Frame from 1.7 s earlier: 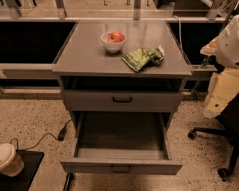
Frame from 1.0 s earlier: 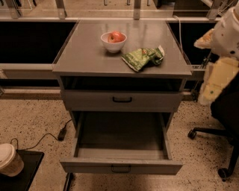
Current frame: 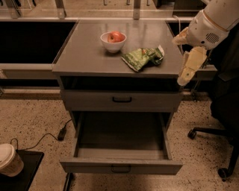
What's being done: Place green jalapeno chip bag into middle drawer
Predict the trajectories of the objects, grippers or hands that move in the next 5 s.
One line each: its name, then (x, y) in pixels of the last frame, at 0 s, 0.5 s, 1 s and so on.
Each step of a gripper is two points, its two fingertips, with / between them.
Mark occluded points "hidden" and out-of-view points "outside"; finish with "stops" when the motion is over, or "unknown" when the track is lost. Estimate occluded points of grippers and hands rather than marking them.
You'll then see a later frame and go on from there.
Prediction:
green jalapeno chip bag: (143, 58) (143, 58) (143, 58) (143, 58) (143, 58) (143, 58) (143, 58) (143, 58) (141, 57) (139, 57) (136, 58)
robot gripper: (181, 83)/(173, 41) (163, 68)/(157, 27) (144, 51)/(141, 11) (134, 36)/(132, 0) (140, 41)/(141, 7) (144, 49)/(148, 13) (145, 49)/(150, 15) (154, 57)/(162, 29) (150, 67)/(158, 42) (146, 71)/(153, 49) (145, 70)/(151, 50)

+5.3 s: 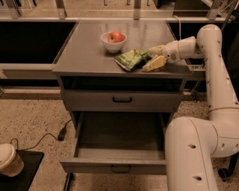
green jalapeno chip bag: (134, 59) (133, 60) (136, 57) (141, 52) (146, 47) (147, 47) (145, 47) (146, 56) (146, 60) (146, 64) (147, 67)
robot gripper: (144, 69)/(149, 51) (143, 67)/(148, 54) (146, 62)/(150, 52) (151, 55)/(153, 46) (155, 48)/(157, 41) (156, 48)/(158, 40) (155, 48)/(156, 41) (156, 58)/(158, 51) (156, 64)/(158, 57) (156, 71)/(158, 63) (157, 75)/(159, 68)

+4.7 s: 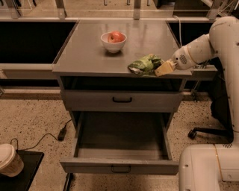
green jalapeno chip bag: (146, 65) (148, 68) (143, 66) (133, 57) (124, 47) (125, 45) (143, 75) (157, 103) (158, 109) (159, 119) (161, 122)
robot gripper: (156, 73)/(158, 65) (157, 76)/(159, 69) (154, 73)/(155, 65) (147, 61)/(148, 52) (142, 48)/(144, 37) (143, 45)/(145, 34) (158, 77)/(161, 67) (170, 104)/(173, 96) (170, 111)/(173, 103) (170, 120)/(173, 113) (171, 123)/(173, 116)

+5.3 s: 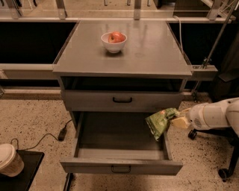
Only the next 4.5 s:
green jalapeno chip bag: (162, 122) (166, 126) (169, 128) (156, 135) (140, 149) (139, 148) (137, 144) (137, 139) stops
robot gripper: (171, 123)/(174, 116) (174, 127)/(177, 120) (176, 129)/(178, 123) (164, 135)/(166, 129) (148, 147)/(149, 141) (146, 146)/(148, 140) (145, 143)/(146, 137) (144, 139)/(145, 133) stops

